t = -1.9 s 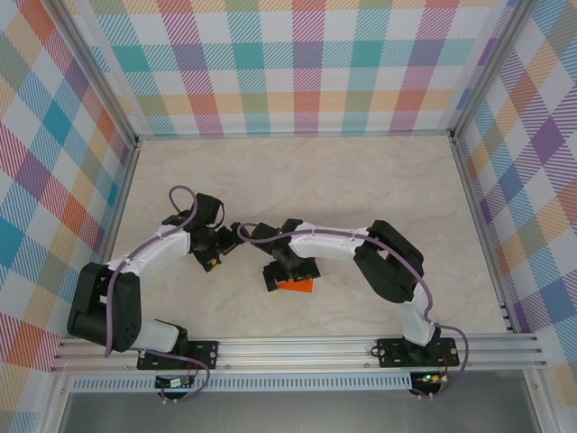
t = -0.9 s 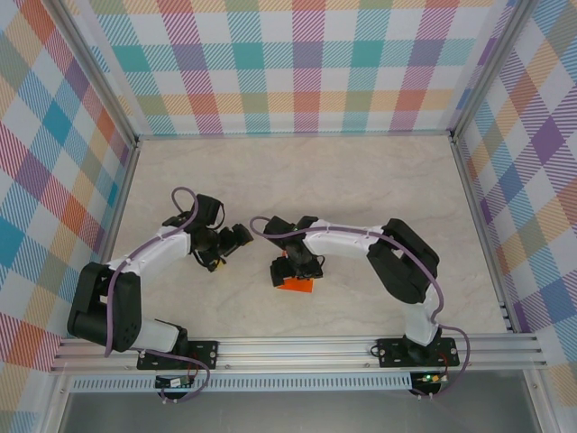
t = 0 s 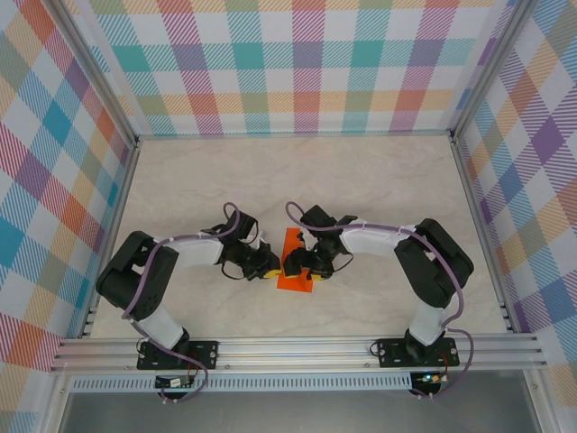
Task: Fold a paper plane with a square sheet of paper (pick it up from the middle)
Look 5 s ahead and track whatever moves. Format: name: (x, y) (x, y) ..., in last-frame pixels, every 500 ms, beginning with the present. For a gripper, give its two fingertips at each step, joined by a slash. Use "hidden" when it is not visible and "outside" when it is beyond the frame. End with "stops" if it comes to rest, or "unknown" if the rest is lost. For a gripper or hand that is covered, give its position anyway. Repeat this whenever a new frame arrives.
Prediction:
robot's left gripper: (280, 272)/(282, 272) (284, 276)/(284, 276) (284, 276)/(284, 276) (291, 274)/(293, 273) (296, 270)/(298, 268) (298, 266)/(300, 264) (299, 265)/(301, 263) (299, 264)/(301, 263) (299, 264)/(301, 263) (298, 263)/(301, 260) (302, 258)/(309, 253)
robot's right gripper: (287, 276)/(307, 278) (286, 268)/(303, 269) (301, 265)/(307, 266) (302, 268)/(309, 268) (307, 262)/(313, 264) (311, 258)/(321, 261) (307, 256)/(315, 259) (309, 256)/(318, 260) (311, 257)/(319, 260) (313, 262)/(314, 262) (310, 260)/(311, 260)

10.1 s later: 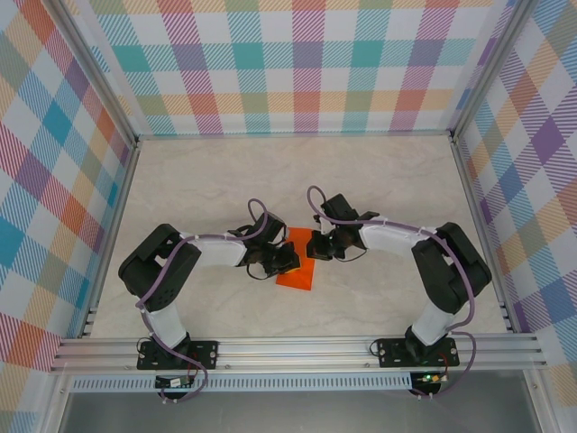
robot's left gripper: (299, 268)/(299, 268) (299, 268)/(299, 268) (300, 261)/(300, 261) (298, 265)/(298, 265) (297, 265)/(297, 265) (297, 264)/(297, 264) (293, 263)/(293, 263) (275, 251)/(275, 251) (292, 256)/(292, 256) (292, 263)/(292, 263) (291, 263)/(291, 263)
robot's right gripper: (308, 255)/(308, 255) (310, 262)/(310, 262) (310, 262)/(310, 262) (310, 262)/(310, 262) (303, 252)/(303, 252) (305, 265)/(305, 265) (307, 267)/(307, 267) (307, 266)/(307, 266) (306, 267)/(306, 267) (303, 265)/(303, 265) (298, 272)/(298, 272)

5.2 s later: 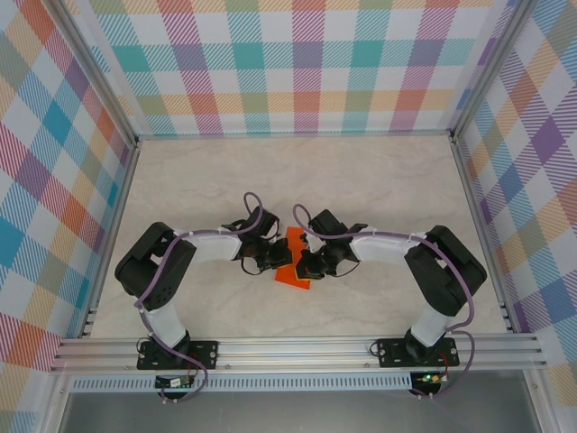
robot's right gripper: (298, 277)/(298, 277) (298, 279)/(298, 279) (300, 281)/(300, 281) (300, 281)/(300, 281) (303, 287)/(303, 287) (302, 287)/(302, 287) (294, 274)/(294, 274) (298, 280)/(298, 280) (305, 288)/(305, 288) (308, 290)/(308, 290) (302, 280)/(302, 280)

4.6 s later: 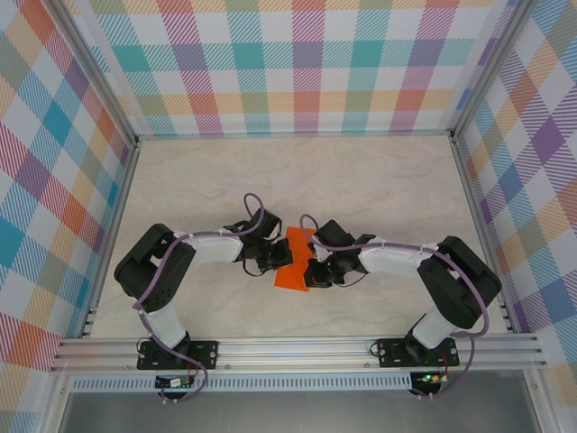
robot's left gripper: (290, 263)/(290, 263) (290, 262)/(290, 262) (294, 259)/(294, 259) (303, 270)/(303, 270) (305, 273)/(305, 273) (302, 272)/(302, 272) (289, 259)/(289, 259) (272, 241)/(273, 240) (246, 232)/(268, 221) (246, 243)/(270, 229) (264, 252)/(281, 238)
robot's right gripper: (306, 285)/(306, 285) (304, 282)/(304, 282) (308, 286)/(308, 286) (307, 286)/(307, 286) (308, 286)/(308, 286) (308, 286)/(308, 286) (308, 286)/(308, 286) (308, 284)/(308, 284) (297, 244)/(311, 246) (299, 254)/(312, 256) (304, 257)/(307, 257)

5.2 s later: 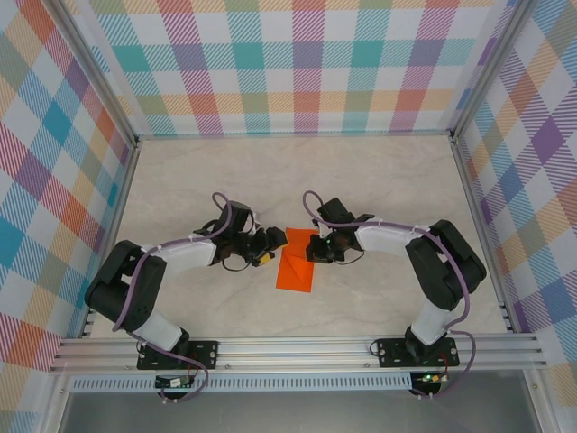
orange folded paper: (298, 260) (298, 259) (291, 241) (283, 223) (276, 206) (254, 219) (256, 229) (269, 236) (282, 244) (294, 250) (300, 249)
robot's left gripper: (275, 255)/(288, 244) (287, 261)/(297, 254) (297, 262)/(301, 260) (298, 258)/(298, 258) (273, 214)/(273, 214) (253, 222)/(253, 222) (272, 239)/(274, 240) (285, 248)/(296, 254) (298, 255)/(311, 256) (300, 257)/(317, 257) (310, 245)/(327, 244)
robot's right gripper: (308, 258)/(310, 259) (311, 257)/(313, 257) (308, 250)/(321, 253) (324, 237)/(345, 245) (336, 223)/(365, 235) (349, 227)/(379, 241) (377, 228)/(407, 246) (377, 233)/(407, 251) (351, 231)/(376, 245) (326, 231)/(345, 243) (338, 229)/(359, 243)

